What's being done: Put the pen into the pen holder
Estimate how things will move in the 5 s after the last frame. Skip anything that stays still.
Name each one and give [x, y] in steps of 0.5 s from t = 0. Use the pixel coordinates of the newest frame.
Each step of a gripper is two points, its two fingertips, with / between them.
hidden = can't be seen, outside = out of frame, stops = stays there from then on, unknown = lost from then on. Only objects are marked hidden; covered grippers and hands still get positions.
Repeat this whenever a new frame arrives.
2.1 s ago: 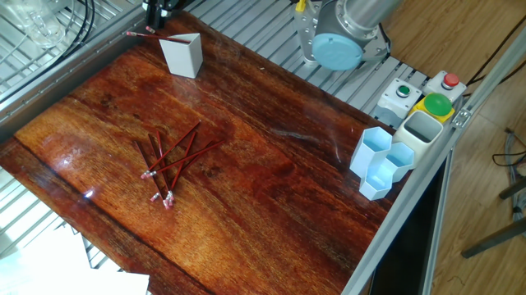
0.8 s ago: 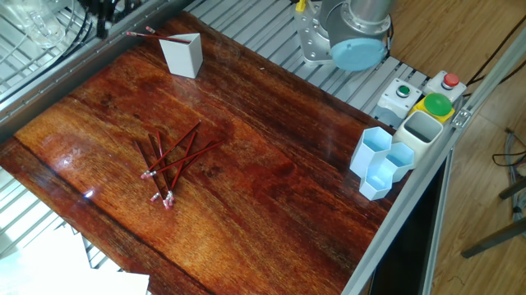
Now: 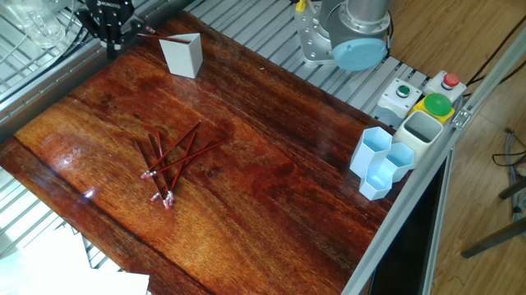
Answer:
gripper: [115, 59]/[114, 59] [119, 51]/[119, 51] [116, 37]/[115, 37] [125, 31]/[124, 31] [135, 27]/[135, 26] [136, 25]/[135, 24] [135, 27]/[134, 27] [122, 25]/[122, 25] [96, 33]/[96, 33] [104, 52]/[104, 52] [115, 52]/[114, 52]

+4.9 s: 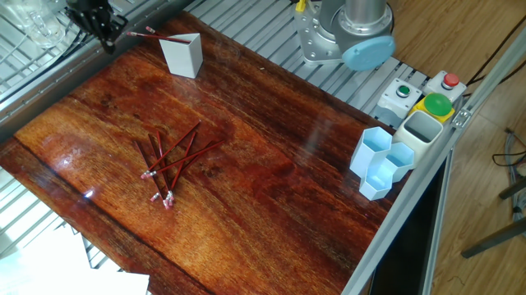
red pencil with eraser: [159, 38] [159, 38] [159, 38] [159, 38] [159, 37] [161, 35] [163, 32] [166, 33] [169, 35] stops
gripper: [112, 53]/[112, 53] [124, 44]/[124, 44] [130, 36]/[129, 36] [125, 39]/[124, 39] [127, 44]/[126, 44] [135, 36]/[135, 36] [141, 28]/[140, 28] [141, 30]/[141, 30] [146, 32]/[145, 32] [153, 28]/[152, 28] [154, 26]/[154, 26]

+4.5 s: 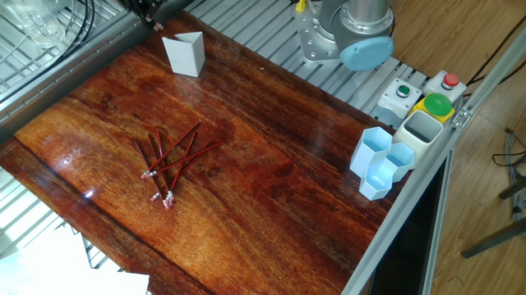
gripper: [152, 28]/[152, 28] [154, 26]/[154, 26] [149, 39]/[149, 39] [147, 42]/[147, 42] [135, 22]/[134, 22] [153, 14]/[153, 13] [164, 16]/[164, 16] [165, 19]/[164, 19] [165, 12]/[164, 12] [174, 18]/[174, 18] [182, 37]/[181, 37]

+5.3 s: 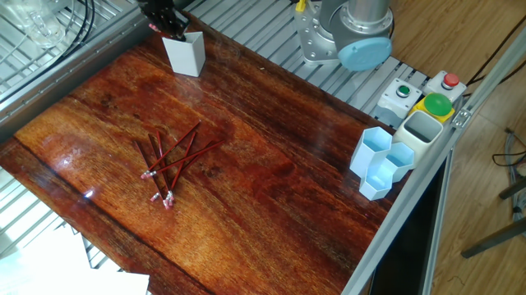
white pen holder: [186, 52] [186, 57] [185, 57] [186, 57] [187, 57] [186, 58] [185, 59] [182, 63] [179, 63] stops
red pencil with eraser: [172, 38] [167, 42] [165, 45] [168, 42] [170, 40] [168, 42] [165, 43] [161, 42] [167, 41] [171, 41] [173, 39]
red pencil with eraser: [175, 42] [170, 46] [168, 48] [171, 45] [173, 44] [171, 45] [168, 47] [164, 46] [168, 45] [172, 44] [173, 43]
gripper: [182, 44]/[182, 44] [179, 51]/[179, 51] [171, 53]/[171, 53] [179, 45]/[178, 45] [193, 44]/[193, 44] [194, 52]/[194, 52] [183, 56]/[182, 56] [173, 55]/[172, 55] [170, 50]/[170, 50] stops

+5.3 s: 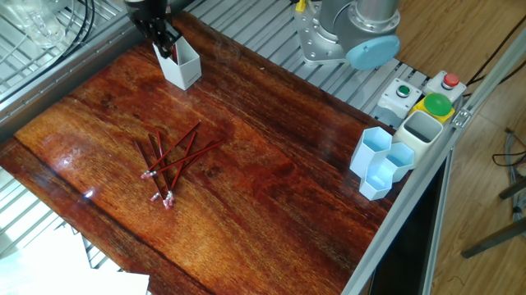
gripper: [167, 57]/[167, 56] [153, 51]/[153, 51] [146, 51]/[144, 50] [168, 81]/[156, 77] [178, 118]/[169, 113] [178, 117]/[168, 111] [174, 125]/[164, 118] [168, 143]/[158, 136] [165, 151]/[156, 145] [170, 154]/[161, 148] [173, 145]/[165, 139]

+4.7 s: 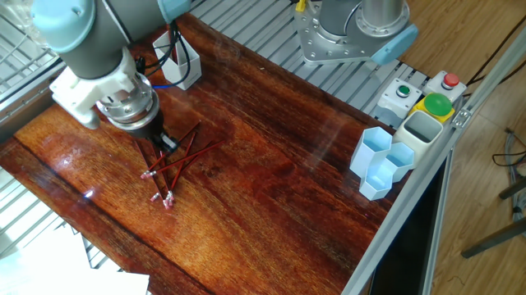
gripper: [171, 152]/[163, 146] [176, 142]/[168, 136] [187, 123]/[179, 118] [193, 113]/[185, 108] [195, 113]/[187, 109] [196, 123]/[187, 118] [180, 135]/[171, 130] [163, 151]/[154, 146] [162, 160]/[153, 155] [164, 161]/[156, 156] [164, 160]/[159, 157]

